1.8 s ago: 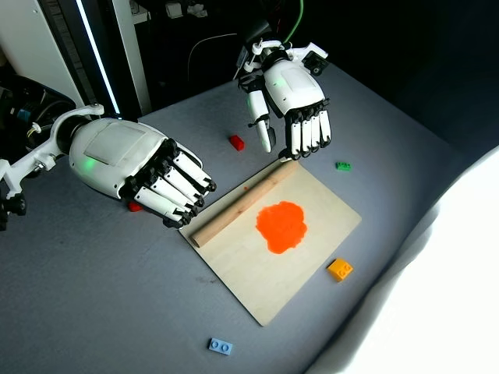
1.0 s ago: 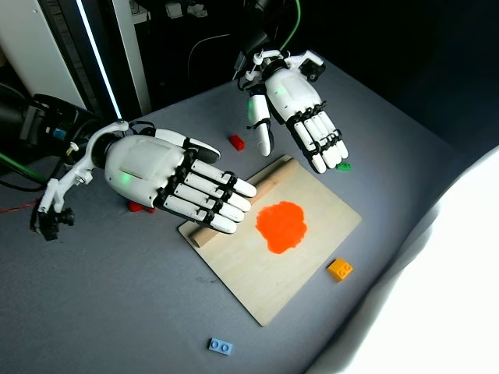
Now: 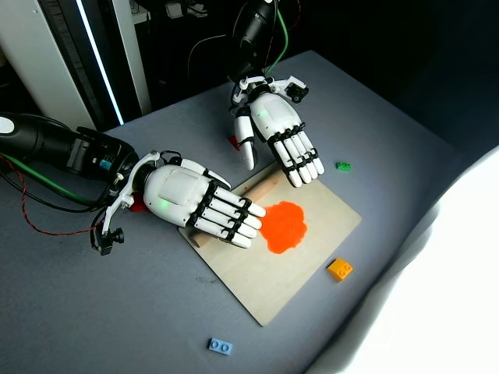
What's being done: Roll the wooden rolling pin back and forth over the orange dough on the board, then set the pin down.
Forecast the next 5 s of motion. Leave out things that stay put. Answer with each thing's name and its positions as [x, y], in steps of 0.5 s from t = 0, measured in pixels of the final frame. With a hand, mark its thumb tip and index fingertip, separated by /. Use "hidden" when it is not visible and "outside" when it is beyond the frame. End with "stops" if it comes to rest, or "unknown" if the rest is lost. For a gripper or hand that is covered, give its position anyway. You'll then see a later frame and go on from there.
wooden rolling pin: [246, 203] [246, 203] [246, 203] [246, 203] [246, 203] [249, 205] [251, 208] [254, 211] [256, 215] [259, 220] [262, 224]
left robot hand: [231, 188]/[265, 213] [235, 188]/[269, 213] [236, 191]/[270, 217] [238, 194]/[271, 222] [240, 197]/[272, 226] [241, 199]/[274, 229] [243, 202]/[276, 233] [246, 206]/[278, 239] [248, 211]/[281, 245] [250, 217]/[283, 253] [253, 222]/[285, 260]
right robot hand: [251, 169]/[298, 186] [249, 175]/[294, 192] [250, 179]/[294, 196] [250, 183]/[294, 200] [251, 187]/[294, 204] [252, 189]/[296, 207] [254, 192]/[298, 210] [256, 195]/[301, 214] [259, 199]/[305, 218] [263, 203]/[309, 223] [267, 207]/[313, 226]

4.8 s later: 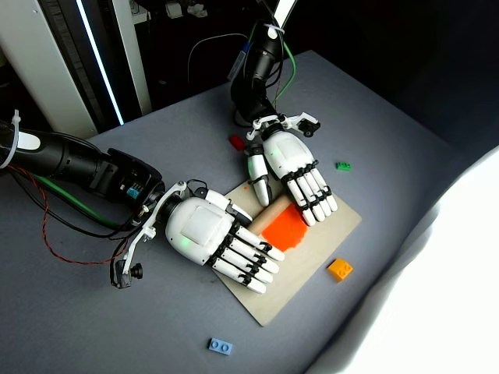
wooden rolling pin: [261, 223] [264, 227] [267, 231] [270, 234] [273, 238] [276, 241] [279, 245] [281, 249] [285, 252] [286, 254] [288, 256]
left robot hand: [252, 221]/[284, 258] [254, 224]/[286, 263] [256, 228]/[288, 268] [260, 232]/[292, 273] [264, 235]/[296, 277] [267, 238]/[299, 282] [270, 242]/[303, 286] [273, 246]/[306, 291] [276, 251]/[309, 297] stops
right robot hand: [265, 206]/[311, 225] [269, 208]/[315, 228] [273, 211]/[320, 230] [276, 214]/[323, 234] [278, 218]/[326, 238] [280, 221]/[329, 241] [284, 222]/[333, 243] [287, 224]/[337, 245] [292, 228]/[342, 249] [293, 231]/[343, 252] [294, 233]/[342, 256]

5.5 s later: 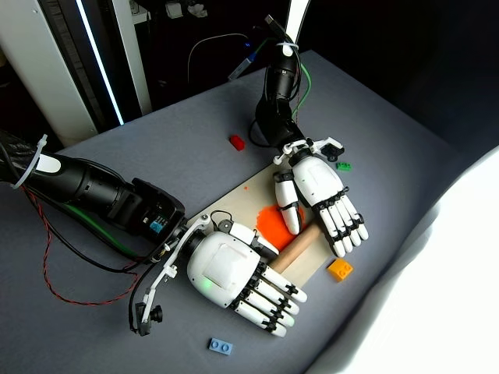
wooden rolling pin: [288, 256] [288, 256] [288, 256] [286, 253] [285, 251] [283, 249] [281, 245] [279, 240] [275, 234] [272, 229] [270, 225]
left robot hand: [278, 254]/[306, 298] [281, 252]/[307, 298] [282, 248]/[307, 291] [278, 238]/[303, 279] [273, 233]/[299, 274] [269, 229]/[295, 269] [265, 224]/[291, 264] [260, 220]/[286, 259] [255, 217]/[281, 255] [251, 213]/[277, 251] [249, 210]/[274, 248]
right robot hand: [296, 234]/[342, 256] [296, 235]/[341, 257] [294, 233]/[338, 256] [294, 233]/[339, 256] [292, 230]/[336, 254] [288, 226]/[333, 249] [285, 221]/[328, 245] [282, 216]/[325, 240] [282, 210]/[324, 233] [281, 205]/[322, 228] [280, 200]/[320, 224]

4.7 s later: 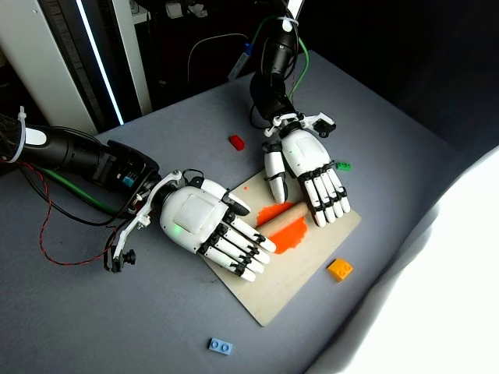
wooden rolling pin: [271, 227] [270, 224] [268, 221] [266, 218] [263, 216] [256, 210] [252, 207] stops
left robot hand: [250, 211]/[275, 249] [249, 210]/[274, 248] [247, 208]/[272, 245] [245, 207]/[270, 244] [241, 205]/[265, 242] [237, 204]/[262, 241] [236, 204]/[259, 241] [235, 205]/[257, 241] [234, 205]/[256, 242] [236, 206]/[258, 244] [242, 208]/[265, 248]
right robot hand: [281, 203]/[321, 226] [279, 199]/[320, 222] [275, 193]/[316, 217] [271, 189]/[310, 213] [269, 186]/[307, 209] [264, 183]/[302, 206] [262, 180]/[298, 204] [262, 179]/[298, 204] [263, 179]/[299, 204] [264, 179]/[301, 206] [268, 179]/[305, 208]

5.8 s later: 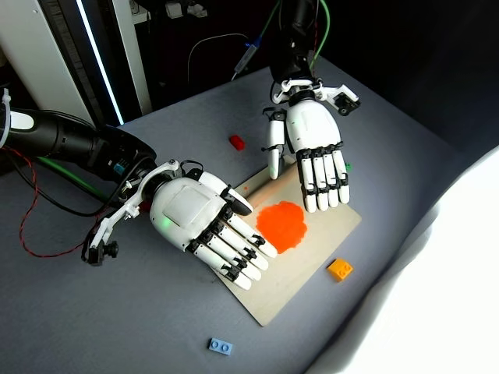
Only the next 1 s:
left robot hand: [252, 210]/[276, 255] [260, 226]/[283, 270] [269, 241]/[290, 286]
right robot hand: [274, 178]/[311, 212] [269, 166]/[299, 201] [264, 153]/[288, 189]

